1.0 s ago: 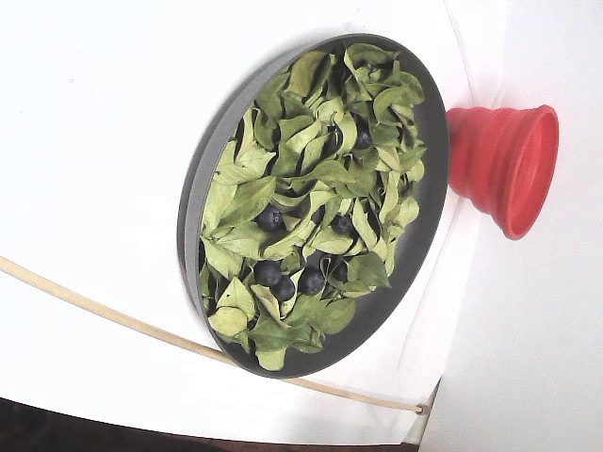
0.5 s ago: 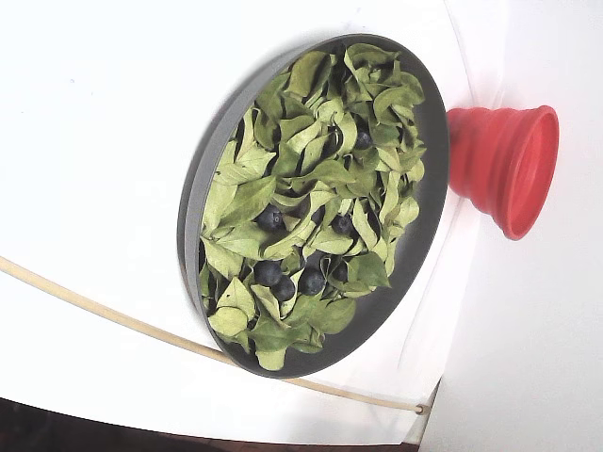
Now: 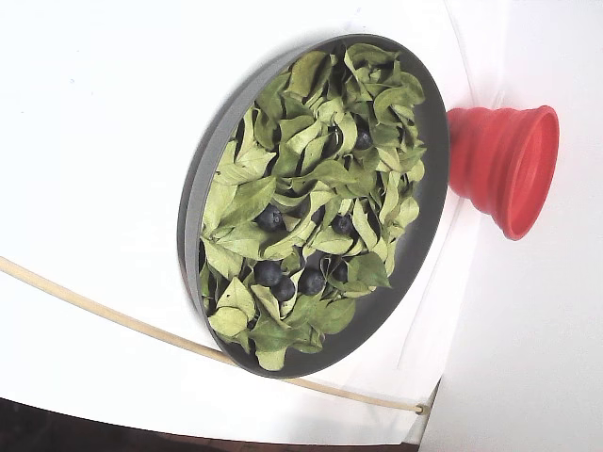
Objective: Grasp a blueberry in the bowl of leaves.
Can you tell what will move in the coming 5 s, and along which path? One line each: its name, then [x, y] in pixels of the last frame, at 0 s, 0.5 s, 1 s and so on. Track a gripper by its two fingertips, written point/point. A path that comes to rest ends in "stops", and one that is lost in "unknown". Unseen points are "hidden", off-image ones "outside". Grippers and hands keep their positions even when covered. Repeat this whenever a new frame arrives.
black gripper with pink fingertips: outside outside outside outside outside outside [464, 431]/[461, 450] [434, 405]/[432, 439] [410, 374]/[411, 411] [383, 341]/[388, 378] [356, 309]/[365, 346]

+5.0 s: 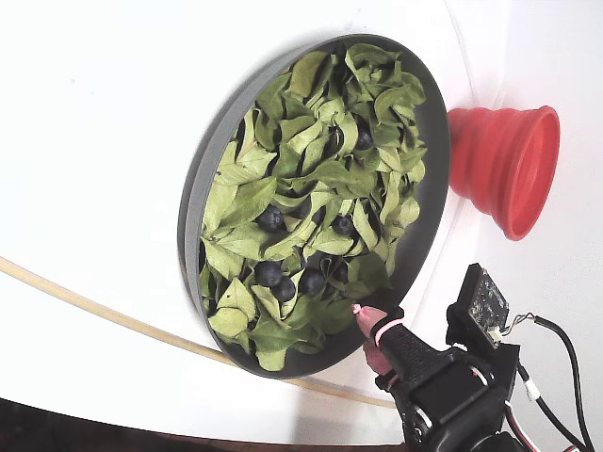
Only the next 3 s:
black gripper with pink fingertips: [356, 309]/[365, 346] [336, 292]/[348, 333] [316, 276]/[331, 320] [301, 267]/[317, 312] [294, 267]/[311, 311] [296, 265]/[311, 309] [301, 270]/[314, 313]

